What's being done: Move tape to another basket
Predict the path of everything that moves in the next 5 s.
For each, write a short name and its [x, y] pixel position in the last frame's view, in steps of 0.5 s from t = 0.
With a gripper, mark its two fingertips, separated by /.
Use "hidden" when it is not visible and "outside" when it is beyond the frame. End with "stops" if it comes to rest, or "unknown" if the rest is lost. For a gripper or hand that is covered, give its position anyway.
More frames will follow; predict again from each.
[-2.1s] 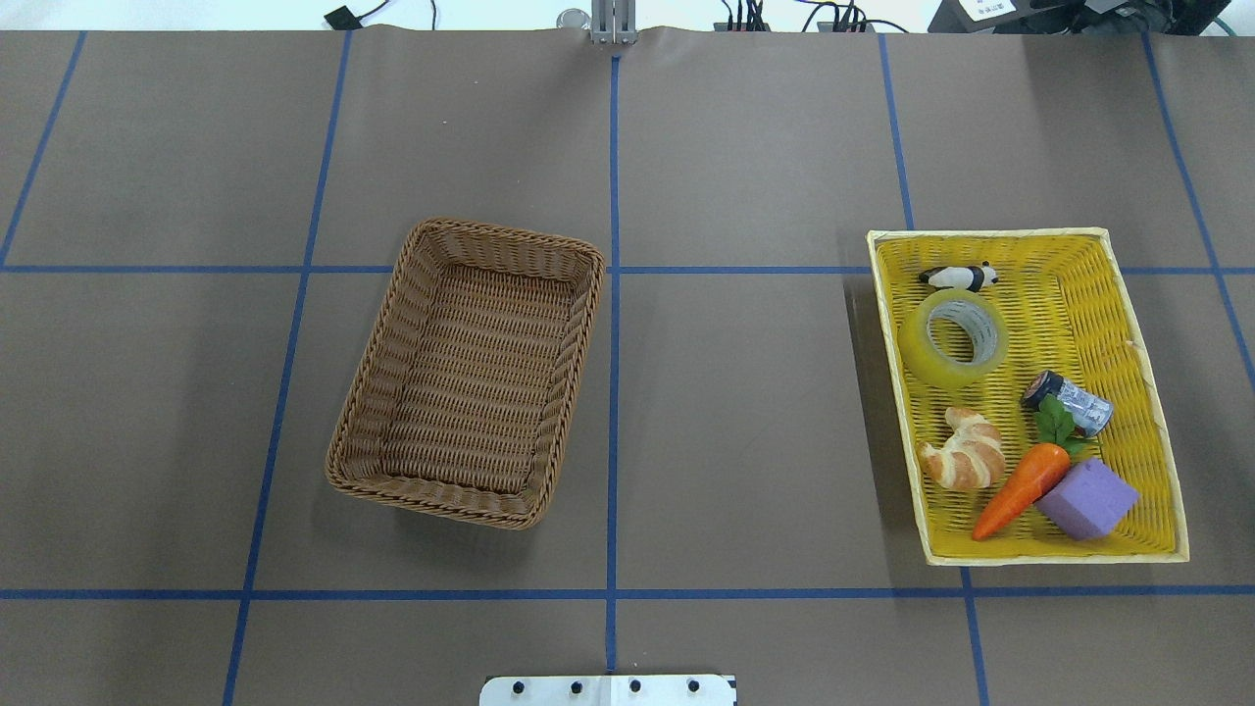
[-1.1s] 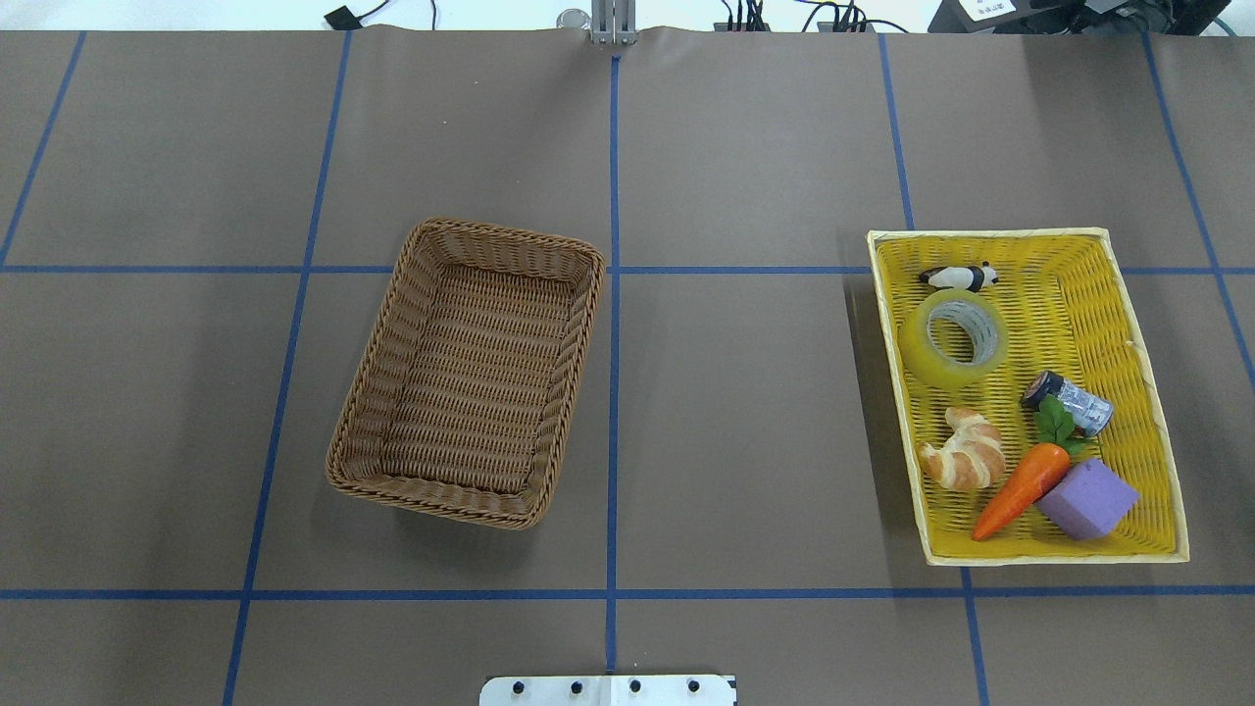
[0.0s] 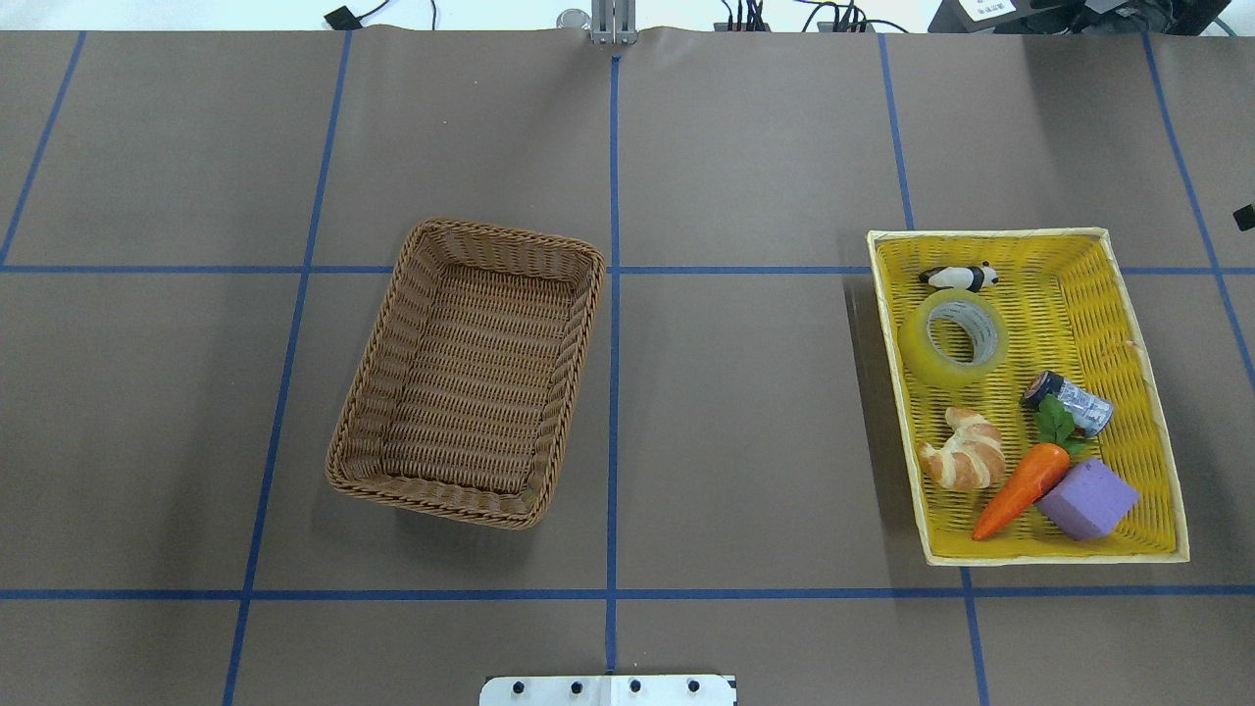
yellow tape roll: [955, 337] [955, 337] [955, 337] [955, 337] [955, 337] [955, 337] [953, 337] [954, 342] [970, 316] [959, 253] [901, 199]
robot's right gripper: [1237, 224]/outside [1142, 247]/[1197, 220] [1082, 261]/[1130, 228] [1013, 282]/[1056, 246] [978, 317]/[1020, 284] [970, 330]/[1012, 300] [968, 332]/[1000, 311] [977, 332]/[991, 324] [989, 309]/[1000, 303] [999, 249]/[1009, 246] [925, 179]/[939, 181]

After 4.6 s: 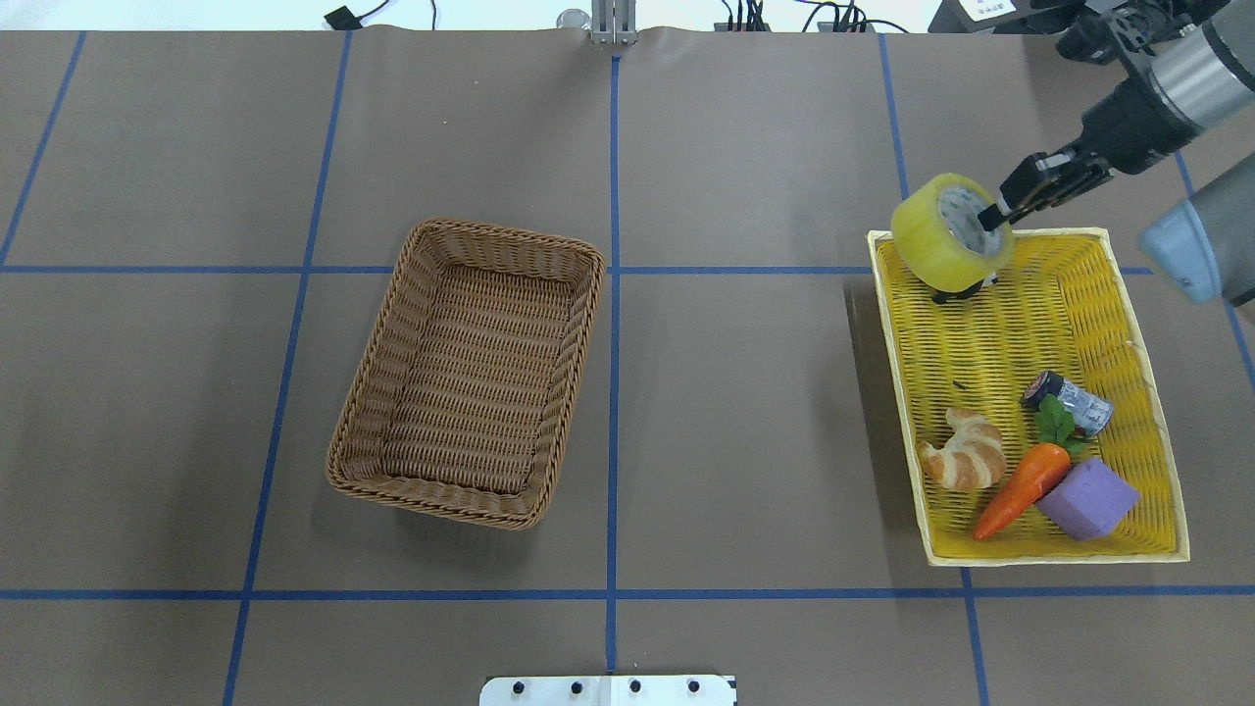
yellow tape roll: [951, 233] [884, 187] [795, 175] [698, 187] [625, 211] [558, 233] [530, 248] [517, 256] stops
robot's left gripper: outside outside outside outside/[1, 45] [142, 130]/[145, 41] [323, 155]/[331, 57] [437, 191]/[431, 76] [460, 202]/[453, 80] [494, 232]/[492, 111] [512, 236]/[512, 122] [522, 223]/[524, 137]
robot's right gripper: [982, 229]/[993, 227] [914, 172]/[927, 174] [828, 175]/[842, 179] [733, 205]/[745, 214] [660, 233]/[671, 244] [592, 258]/[602, 269] [565, 273]/[575, 284] [559, 283]/[569, 293] stops

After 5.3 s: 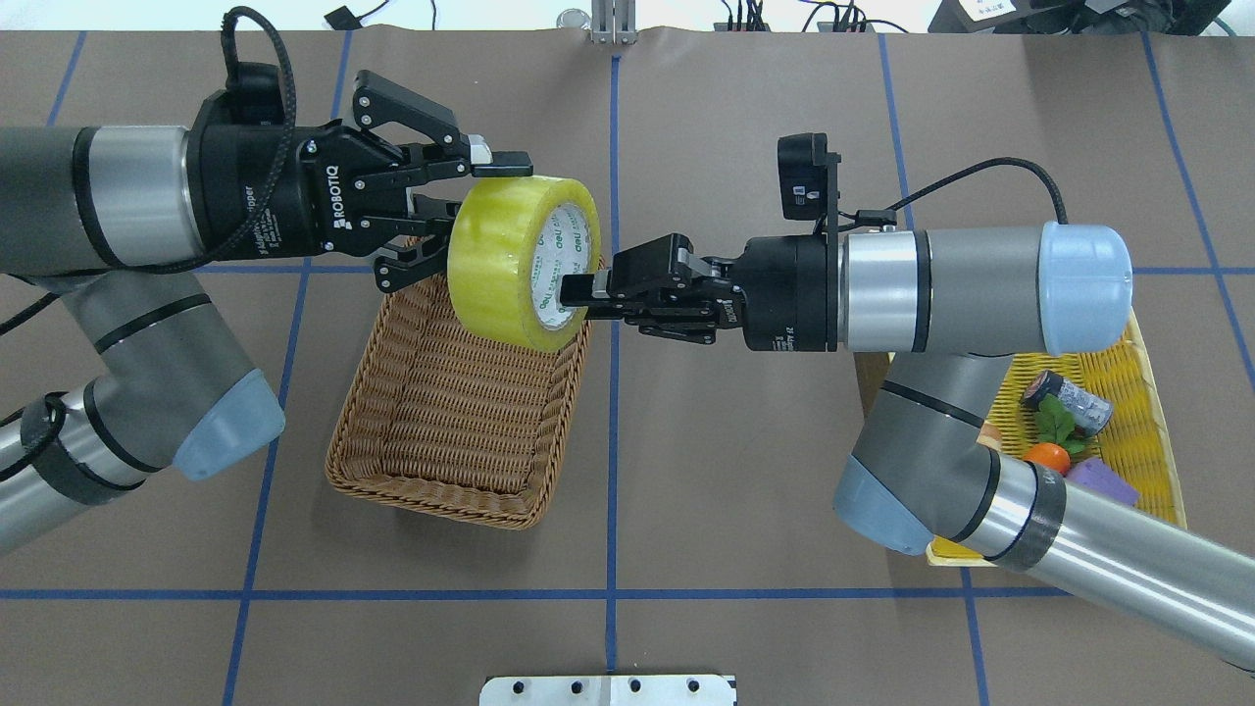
yellow tape roll: [524, 263] [524, 261] [525, 265] [515, 261] [504, 258] [499, 270] [512, 336] [485, 367] [476, 375] [475, 375] [487, 388]
robot's left gripper: [530, 203]/[531, 161] [532, 199]/[533, 171] [534, 204]/[534, 176] [529, 206]/[530, 178] [519, 211]/[523, 189] [515, 217]/[525, 202] [536, 303]/[551, 295] [502, 335]/[520, 331] [493, 351]/[511, 347] [496, 351]/[514, 349] [477, 336]/[525, 329]
robot's right gripper: [560, 293]/[570, 304] [558, 268]/[587, 307] [578, 265]/[614, 317] [664, 271]/[698, 315] [825, 133]/[864, 181] [954, 44]/[998, 89] [1034, 66]/[1090, 82] [1111, 109]/[1192, 83] [1155, 159]/[1244, 120] [1163, 169]/[1253, 131] [1168, 168]/outside

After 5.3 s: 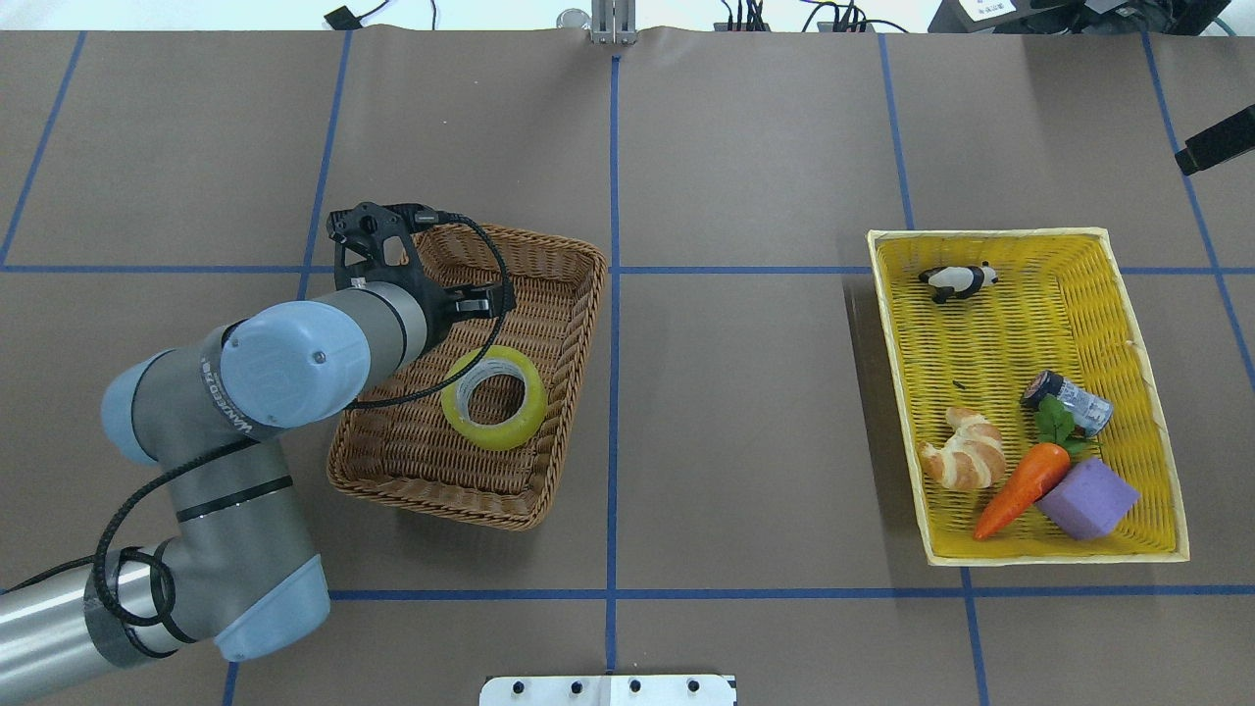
robot's left gripper: [419, 291]/[495, 284] [245, 184]/[327, 178] outside/[74, 162] outside outside outside outside outside outside stops
robot's right gripper: [1189, 164]/outside outside outside outside outside outside outside outside outside outside outside

